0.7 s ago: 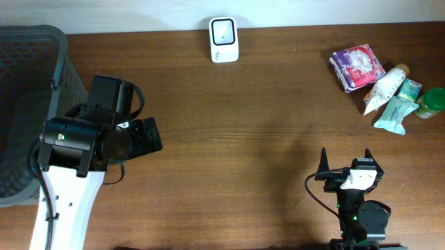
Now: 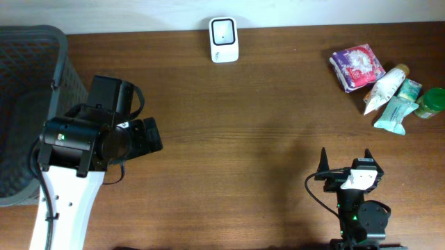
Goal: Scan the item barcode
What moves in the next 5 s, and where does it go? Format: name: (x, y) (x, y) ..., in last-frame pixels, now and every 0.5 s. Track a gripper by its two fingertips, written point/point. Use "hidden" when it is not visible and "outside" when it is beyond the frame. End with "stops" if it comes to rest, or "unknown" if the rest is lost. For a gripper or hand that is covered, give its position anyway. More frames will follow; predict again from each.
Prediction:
robot's left gripper: (109, 151)/(151, 138) (109, 151)/(151, 138) (111, 154)/(153, 144) (138, 161)/(175, 166) (129, 160)/(166, 164) (113, 156)/(151, 155) (116, 159)/(153, 159) (110, 160)/(148, 158) stops

